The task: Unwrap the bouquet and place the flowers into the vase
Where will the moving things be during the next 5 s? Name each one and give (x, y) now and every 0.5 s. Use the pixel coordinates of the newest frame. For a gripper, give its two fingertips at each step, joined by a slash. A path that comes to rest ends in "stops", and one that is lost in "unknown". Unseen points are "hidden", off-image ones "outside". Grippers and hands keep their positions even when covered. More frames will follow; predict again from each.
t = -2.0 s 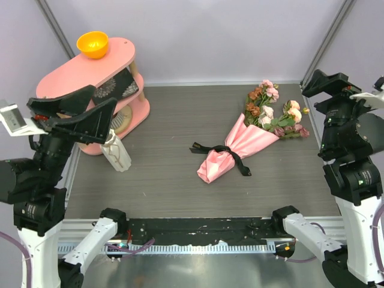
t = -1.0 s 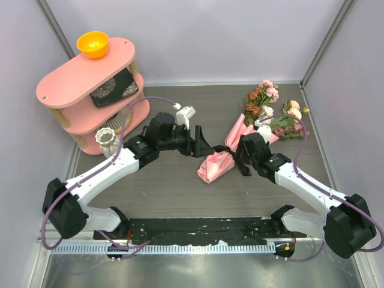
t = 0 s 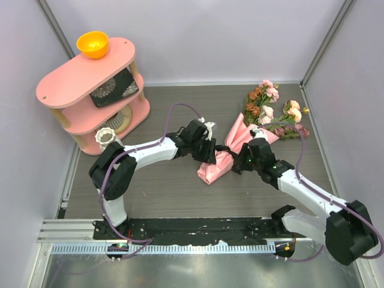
robot's left gripper: (210, 161)/(215, 162) (200, 163)/(212, 166) (183, 141)/(197, 144) (165, 149)/(180, 152) (171, 155)/(189, 155) (185, 147)/(197, 140) (185, 149)/(199, 148) (193, 149)/(196, 149) (198, 133)/(198, 133) (201, 140)/(211, 140) (203, 165)/(207, 165)
robot's right gripper: (235, 161)/(237, 161) (228, 153)/(238, 153) (199, 139)/(207, 138) (194, 148)/(202, 144) (197, 146)/(198, 146) (206, 161)/(206, 161) (207, 159)/(208, 159) (208, 160)/(209, 159) (204, 167)/(214, 163) (214, 143)/(228, 141) (207, 130)/(220, 127)

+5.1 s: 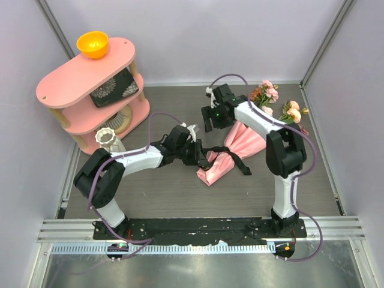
robot's left gripper: (204, 164)/(208, 164) (205, 164)/(210, 164) (204, 162)/(209, 162) (198, 157)/(210, 156) (201, 147)/(213, 146) (209, 141)/(216, 137) (209, 142)/(213, 140) (208, 137)/(208, 137) (206, 139)/(208, 139) (210, 157)/(218, 158) (211, 159)/(220, 161)
robot's right gripper: (206, 132)/(220, 128) (206, 154)/(219, 145) (210, 141)/(210, 141) (215, 128)/(215, 128) (215, 143)/(215, 143) (215, 151)/(215, 150) (214, 150)/(215, 150) (217, 152)/(230, 149) (228, 155)/(233, 155) (227, 153)/(232, 153) (220, 158)/(227, 158)

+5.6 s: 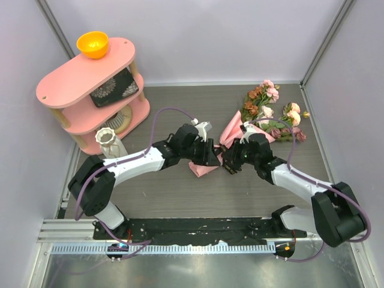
black ribbon: (221, 160) (220, 161) (219, 162) (219, 163) (220, 163) (220, 163) (220, 163) (218, 155) (216, 144) (214, 146) (212, 156)
robot's left gripper: (214, 163)/(220, 164) (216, 162)/(223, 163) (209, 158)/(216, 160) (195, 145)/(205, 147) (210, 149)/(218, 151) (211, 152)/(221, 153) (208, 154)/(218, 156) (210, 161)/(211, 162) (209, 164)/(210, 164) (203, 160)/(214, 162) (204, 156)/(214, 158)
robot's right gripper: (222, 155)/(223, 155) (221, 153)/(221, 153) (208, 147)/(214, 148) (210, 153)/(218, 154) (222, 150)/(228, 154) (222, 157)/(225, 158) (224, 154)/(224, 154) (219, 129)/(219, 129) (222, 87)/(222, 87) (206, 117)/(218, 119) (226, 157)/(233, 157)

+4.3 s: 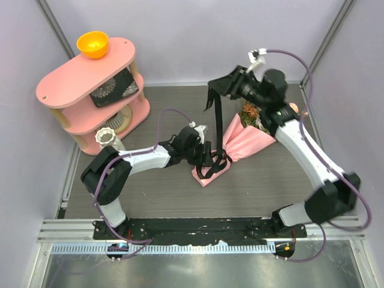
pink wrapping paper: (235, 148) (233, 148) (233, 148) (233, 148) (233, 148) (233, 148) (233, 148) (233, 148) (233, 148) (230, 145) (227, 143)
black ribbon: (215, 138) (212, 156) (211, 156) (205, 151) (202, 154) (199, 158) (200, 159) (201, 160) (201, 159) (199, 155) (197, 152)
robot's left gripper: (204, 163)/(214, 164) (204, 157)/(214, 159) (204, 155)/(213, 156) (190, 146)/(201, 148) (161, 139)/(175, 139) (186, 148)/(199, 150) (215, 145)/(224, 147) (218, 156)/(222, 158) (220, 151)/(220, 151) (224, 141)/(224, 141) (219, 137)/(219, 137)
robot's right gripper: (209, 83)/(214, 84) (223, 147)/(232, 148) (225, 159)/(230, 159) (202, 152)/(202, 152) (196, 157)/(206, 156) (215, 154)/(222, 156) (215, 161)/(223, 164) (228, 159)/(232, 162) (229, 157)/(232, 158) (217, 157)/(225, 158) (224, 152)/(227, 152)

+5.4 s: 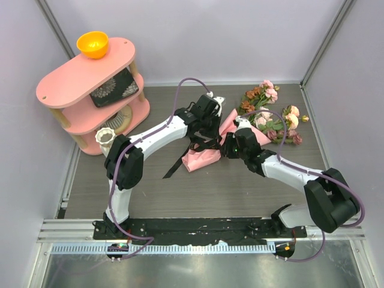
black ribbon: (196, 150) (196, 149) (195, 147) (195, 144) (195, 141) (195, 142) (194, 143) (199, 142) (221, 133) (264, 139) (261, 155)
robot's left gripper: (218, 137)/(218, 137) (221, 138)/(221, 138) (221, 136)/(221, 136) (214, 133)/(214, 133) (203, 130)/(213, 130) (198, 134)/(199, 134) (194, 143)/(194, 143) (191, 149)/(191, 149) (191, 150)/(191, 150) (191, 150)/(191, 150) (191, 138)/(201, 139)
robot's right gripper: (221, 149)/(226, 149) (218, 148)/(221, 147) (219, 147)/(222, 147) (224, 149)/(224, 149) (223, 154)/(228, 153) (214, 151)/(220, 150) (209, 148)/(212, 147) (220, 141)/(220, 141) (240, 123)/(240, 123) (335, 112)/(335, 112) (241, 105)/(241, 105)

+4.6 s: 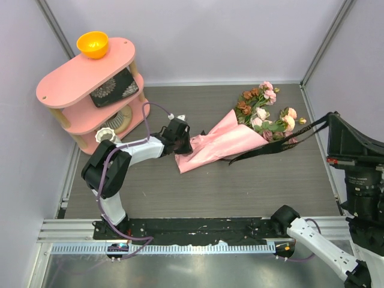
black ribbon: (278, 143) (254, 160) (235, 175) (228, 180) (178, 189) (138, 189) (141, 188) (141, 188) (140, 187) (138, 180) (137, 179)
robot's left gripper: (191, 150)/(192, 150) (190, 132)/(200, 134) (199, 151)/(208, 153) (204, 165)/(214, 169) (184, 154)/(195, 158) (127, 147)/(139, 150) (152, 150)/(169, 151) (159, 166)/(173, 165) (167, 171)/(175, 171) (154, 160)/(154, 160) (125, 152)/(125, 151)
robot's right gripper: (329, 110)/(329, 110) (231, 119)/(231, 119) (233, 167)/(238, 167) (229, 175)/(245, 178) (181, 184)/(181, 184) (122, 183)/(124, 182) (168, 185)/(179, 179) (206, 165)/(219, 162) (210, 166)/(224, 163) (206, 167)/(220, 165) (200, 162)/(215, 160)

